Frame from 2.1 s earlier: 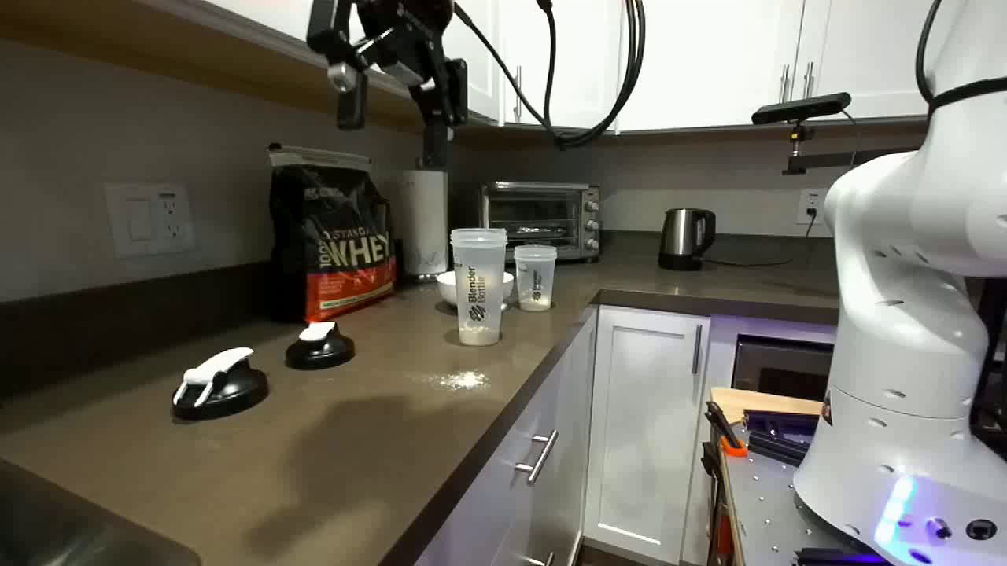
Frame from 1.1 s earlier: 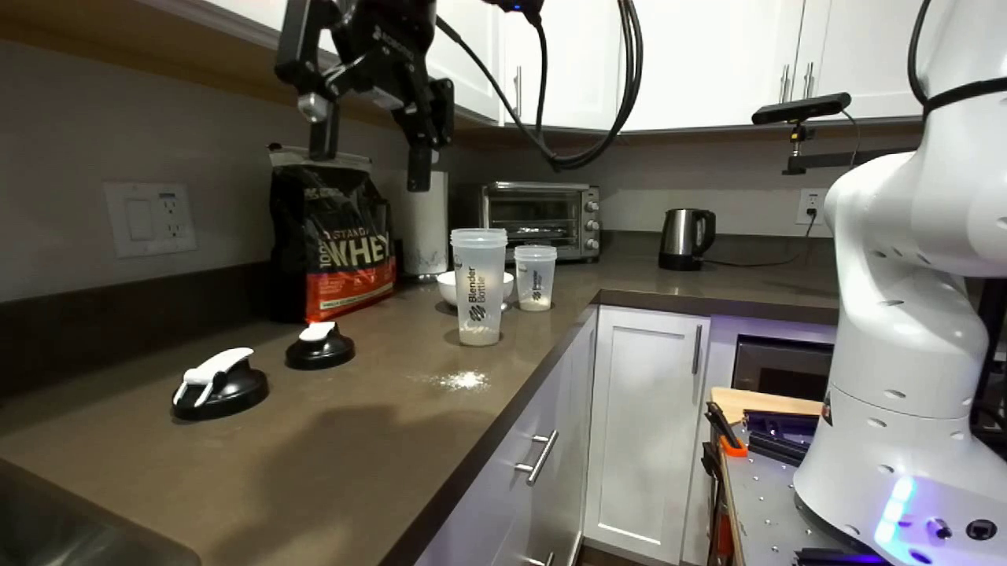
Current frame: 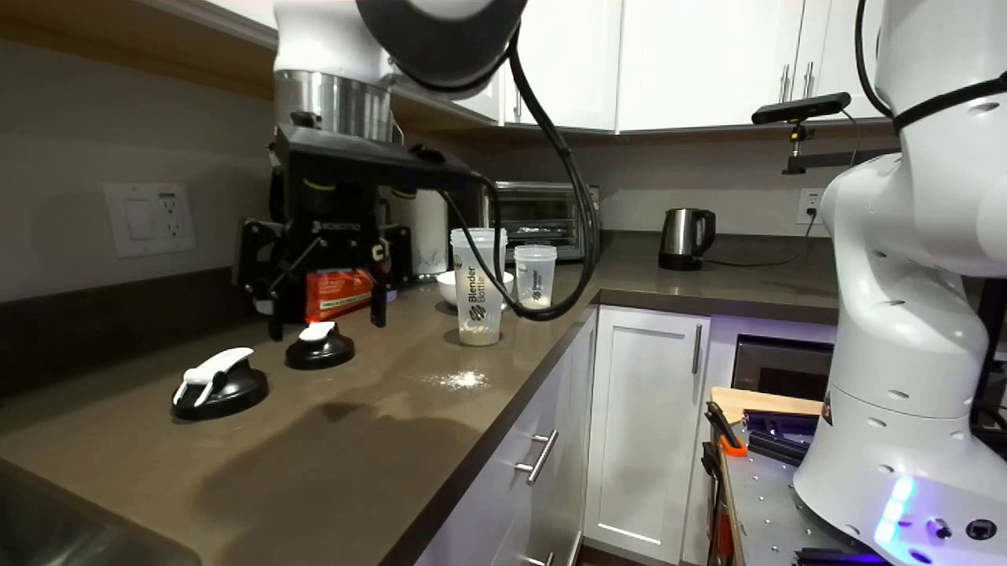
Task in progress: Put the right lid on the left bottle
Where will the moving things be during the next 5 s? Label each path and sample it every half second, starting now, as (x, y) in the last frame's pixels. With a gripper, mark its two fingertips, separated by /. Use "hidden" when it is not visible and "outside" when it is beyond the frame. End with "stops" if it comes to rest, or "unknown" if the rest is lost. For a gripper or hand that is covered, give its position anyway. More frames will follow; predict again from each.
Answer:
gripper: (375, 324)/(282, 337) (353, 324)/(270, 333) (329, 317)/(250, 323) (333, 322)/(260, 328) (339, 319)/(270, 322) (347, 326)/(283, 329) (347, 328)/(297, 330) (350, 329)/(298, 331) (347, 336)/(309, 337) (345, 337)/(311, 338) (339, 339)/(314, 340)

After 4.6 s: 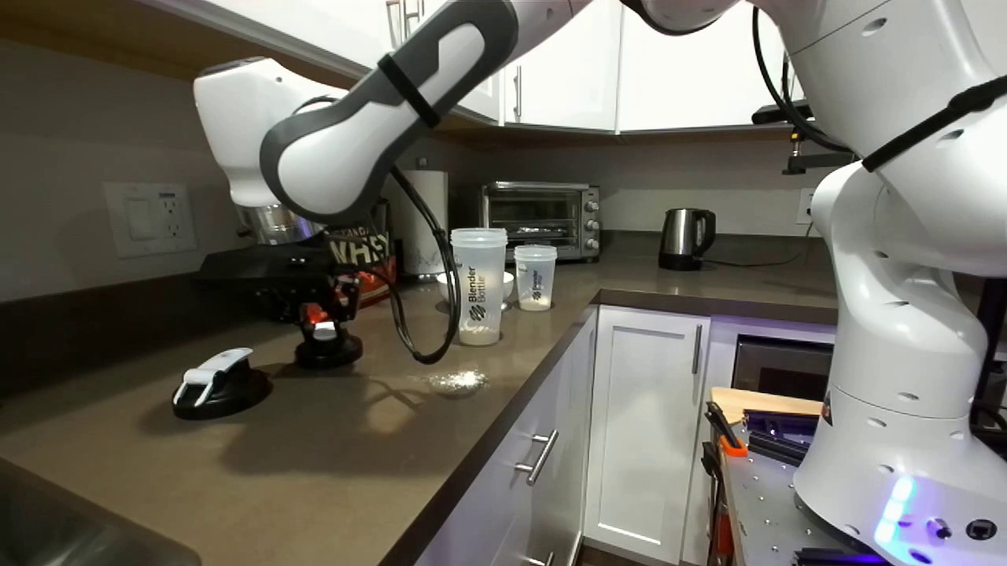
black lid with white flip cap: (327, 347) (317, 349) (310, 346) (325, 309) (340, 272) (362, 232) (396, 201) (425, 194) (452, 201) (469, 207) (473, 210)
gripper: (343, 338)/(313, 339) (337, 339)/(312, 340) (316, 336)/(289, 337) (315, 329)/(283, 330) (340, 275)/(306, 276) (373, 213)/(340, 213) (409, 181)/(379, 181) (435, 178)/(409, 180) (463, 190)/(439, 192) (485, 195)/(461, 197) (496, 204)/(473, 206)

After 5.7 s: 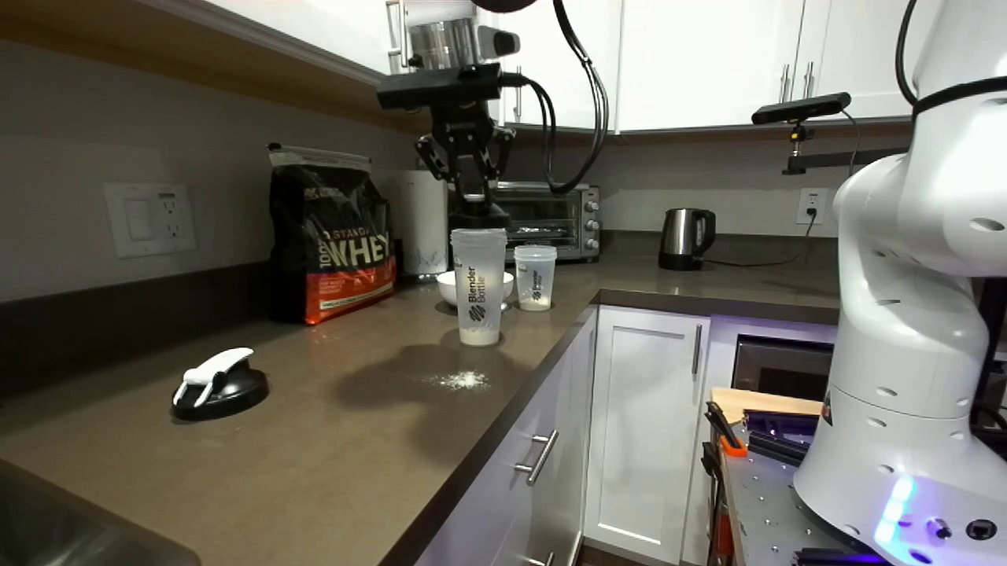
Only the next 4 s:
gripper: (488, 203)/(465, 204) (486, 209)/(464, 210) (485, 215)/(463, 216) (486, 215)/(462, 216) (491, 204)/(442, 205) (461, 182)/(397, 180) (449, 150)/(368, 142) (443, 123)/(360, 100) unknown

